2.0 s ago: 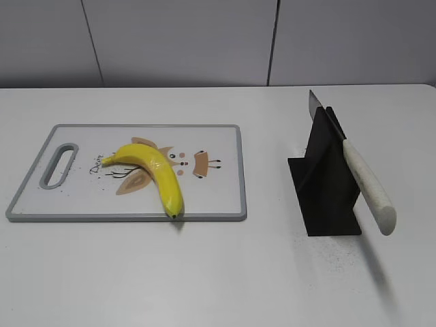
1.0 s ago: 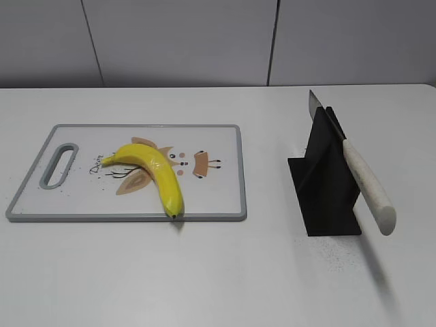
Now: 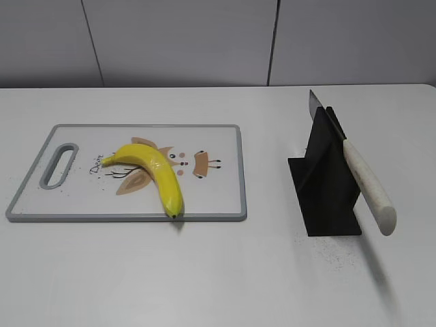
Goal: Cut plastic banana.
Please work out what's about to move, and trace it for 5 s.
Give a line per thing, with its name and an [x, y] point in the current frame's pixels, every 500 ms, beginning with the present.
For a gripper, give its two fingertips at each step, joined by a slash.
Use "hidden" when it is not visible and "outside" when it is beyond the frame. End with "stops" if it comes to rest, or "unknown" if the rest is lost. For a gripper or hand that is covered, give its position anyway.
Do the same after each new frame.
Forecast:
white-handled knife: [348, 154] [348, 154] [348, 154] [348, 154] [348, 154] [348, 154] [348, 154] [348, 154] [349, 155] [359, 138] [372, 79]
robot's right gripper: outside outside outside outside outside [377, 177]/[417, 174] [348, 198]/[382, 195] [350, 207]/[370, 205] [355, 208]/[369, 208] [366, 182]/[380, 181] [376, 110]/[391, 110]

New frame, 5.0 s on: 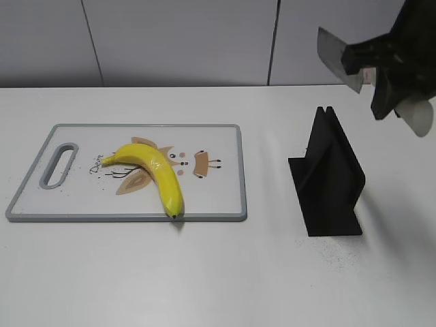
white-handled knife: [372, 79] [346, 32] [290, 20] [226, 33] [181, 66] [168, 79] [173, 85] [185, 147] [188, 153] [187, 141] [185, 130]
robot's left gripper: outside outside outside outside [81, 33]/[79, 72] [107, 70]/[105, 93] [114, 101]/[114, 101] [132, 165]/[132, 166] [137, 180]/[137, 181] [137, 183]/[137, 184] [133, 172]/[133, 172]
robot's right gripper: [376, 110]/[391, 110] [373, 66]/[386, 61] [324, 42]/[333, 36] [280, 54]/[283, 46] [241, 80]/[241, 73] [229, 92]/[228, 85] [229, 93]/[228, 86] [238, 160]/[238, 154] [237, 166]/[238, 159] [236, 164]/[237, 157] [236, 152]/[237, 143]

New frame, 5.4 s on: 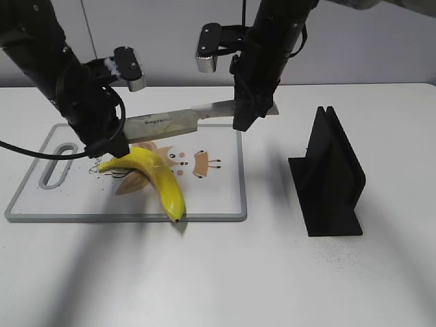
white-handled knife: [184, 121] [189, 100] [193, 74] [227, 25] [290, 13] [345, 77] [386, 102] [408, 112] [386, 128] [373, 134] [368, 148]
robot's left gripper: [130, 153]/[131, 156] [127, 95]/[141, 121] outside/[94, 2] outside outside outside outside stops
robot's right gripper: [237, 126]/[238, 117] [238, 105]/[239, 98] [241, 88]/[244, 82] [254, 47]/[262, 43] [297, 38]/[309, 37] [356, 117]/[370, 117] [410, 173]/[426, 173] [425, 165]/outside [393, 171]/[409, 171] [378, 172]/[393, 172] [376, 178]/[390, 179]

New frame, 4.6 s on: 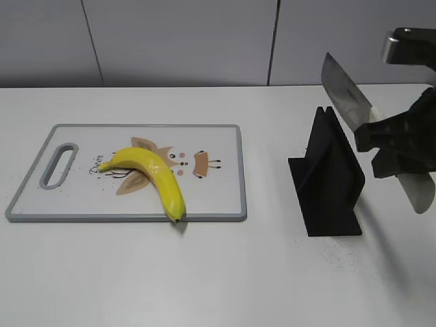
white-handled knife: [373, 131] [366, 152] [361, 162] [354, 159] [349, 157] stops
robot's right gripper: [379, 168]/[393, 169] [374, 188]/[389, 189] [370, 201]/[384, 202] [355, 198]/[368, 199] [332, 194]/[386, 196] [353, 104]/[412, 99] outside outside outside stops

